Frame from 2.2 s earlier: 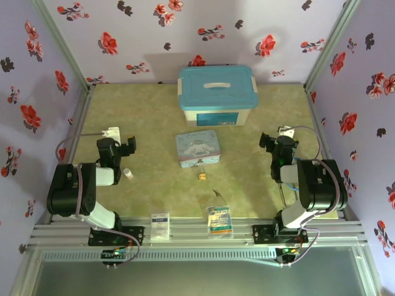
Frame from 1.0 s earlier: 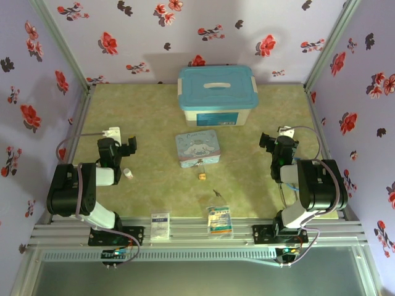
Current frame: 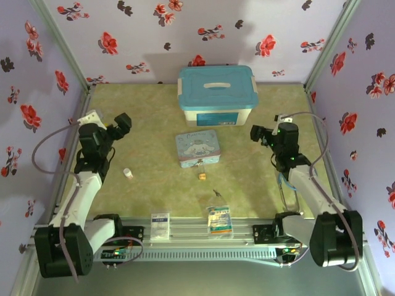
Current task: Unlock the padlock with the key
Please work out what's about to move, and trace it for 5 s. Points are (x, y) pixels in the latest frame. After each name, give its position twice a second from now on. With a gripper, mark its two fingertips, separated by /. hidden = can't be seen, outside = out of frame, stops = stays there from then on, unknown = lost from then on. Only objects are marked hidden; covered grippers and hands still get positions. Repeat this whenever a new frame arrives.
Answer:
small metal key: (217, 194) (217, 194) hidden hidden hidden hidden hidden hidden hidden (204, 169) (201, 162)
robot's left gripper: (107, 124)/(125, 115) (161, 157)/(176, 151) (173, 174)/(189, 169) (177, 174)/(192, 169) (174, 173)/(191, 169) (177, 173)/(191, 169) (190, 173)/(199, 169) (201, 168)/(204, 166) (203, 168)/(203, 168) (204, 159)/(204, 159) (202, 155)/(202, 155)
robot's right gripper: (256, 127)/(277, 132) (222, 170)/(236, 168) (217, 193)/(224, 191) (217, 196)/(224, 193) (218, 195)/(222, 193) (220, 191)/(220, 191) (209, 179)/(209, 179) (206, 176)/(206, 176) (205, 178)/(216, 176) (204, 164)/(211, 163) (202, 162)/(204, 161)

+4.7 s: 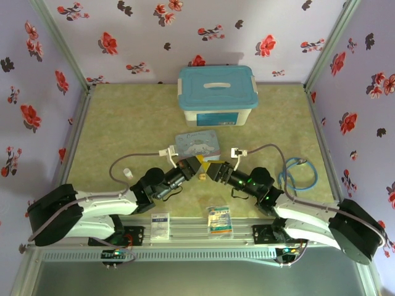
small metal key: (202, 164) (201, 161) (201, 163) (200, 162) (197, 160) (197, 161) (204, 165) (217, 170) (222, 174) stops
robot's left gripper: (203, 156)/(203, 156) (201, 154)/(201, 154) (199, 154)/(199, 154) (198, 156)/(198, 156) (198, 156)/(198, 156) (197, 155)/(197, 155) (185, 157)/(193, 154) (187, 172)/(198, 168) (198, 171)/(211, 168) (201, 172)/(207, 171) (205, 172)/(208, 171)
robot's right gripper: (204, 163)/(208, 162) (201, 161)/(202, 161) (204, 163)/(204, 163) (203, 163)/(203, 163) (199, 162)/(200, 162) (200, 161)/(200, 161) (205, 165)/(205, 165) (222, 170)/(222, 170) (224, 175)/(224, 175) stops

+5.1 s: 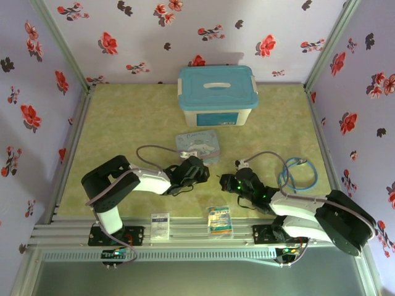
small metal key: (220, 177) (217, 179) (210, 175) (207, 163) (207, 175) (202, 179) (201, 181) (200, 183) (199, 181) stops
light blue cartoon tin box: (197, 149) (197, 150) (192, 154) (181, 154) (181, 152) stops
robot's left gripper: (205, 172)/(208, 171) (201, 171)/(203, 171) (194, 174)/(195, 173) (193, 174)/(194, 173) (195, 171)/(196, 170) stops
robot's right gripper: (222, 177)/(222, 177) (218, 179)/(218, 179) (211, 173)/(211, 173) (207, 161)/(207, 161) (209, 174)/(209, 174) (205, 179)/(205, 179) (201, 182)/(201, 182) (201, 183)/(201, 183) (201, 182)/(201, 182) stops

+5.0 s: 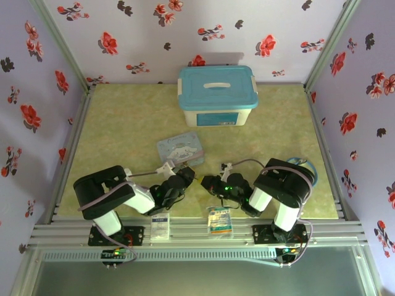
small metal key: (197, 179) (198, 178) (197, 176) (197, 177) (197, 177) (197, 176) (194, 175) (194, 174) stops
robot's right gripper: (200, 179)/(200, 179) (200, 178)/(200, 178) (198, 176)/(198, 176) (198, 176)/(198, 176) (198, 177)/(198, 177) (199, 176)/(199, 176) (197, 173)/(197, 173) (194, 174)/(194, 174) stops

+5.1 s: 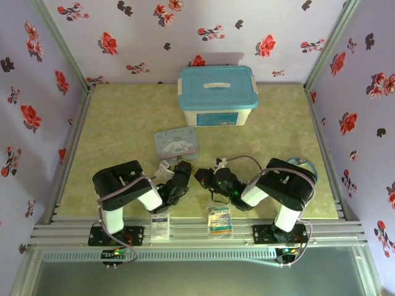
small metal key: (193, 171) (190, 171) (193, 171) (197, 171) (201, 172) (205, 172) (211, 172) (219, 173) (222, 174) (218, 168) (214, 161)
brass padlock: hidden hidden hidden (191, 166) (194, 167) (196, 168) (197, 170) (198, 171) (198, 173) (199, 176) hidden
light blue cartoon tin box: (177, 145) (175, 145) (176, 145) (180, 146) (182, 147) (185, 149) (188, 150) (190, 151) stops
robot's left gripper: (189, 164)/(190, 162) (187, 164)/(187, 162) (190, 163)/(190, 161) (194, 164)/(195, 162) (198, 165)/(198, 164) (199, 166)/(199, 165) (203, 171)/(203, 169) (204, 172)/(204, 170) (202, 176)/(205, 170) (197, 170)/(201, 165) (211, 167)/(214, 164)
robot's right gripper: (194, 172)/(194, 172) (190, 172)/(190, 172) (193, 171)/(193, 171) (197, 172)/(197, 172) (201, 174)/(201, 174) (206, 172)/(206, 172) (210, 170)/(210, 170) (221, 163)/(221, 163) (224, 170)/(224, 170) (221, 161)/(221, 161) (217, 156)/(217, 156)

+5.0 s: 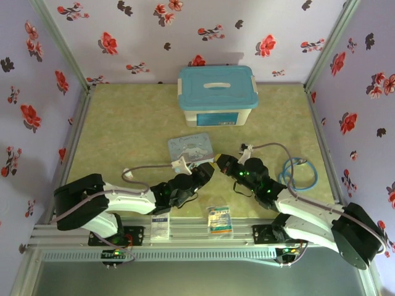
robot's left gripper: (211, 167)/(214, 164) (212, 165)/(214, 163) (212, 165)/(212, 164) (210, 165)/(211, 164) (207, 165)/(208, 163) (206, 162)/(206, 162) (210, 156)/(210, 156) (207, 155)/(207, 155) stops
robot's right gripper: (217, 156)/(217, 156) (213, 157)/(213, 157) (214, 157)/(214, 157) (214, 158)/(214, 158) (213, 158)/(213, 158) (210, 159)/(215, 161) (210, 156)/(214, 157) (210, 159)/(210, 159) stops

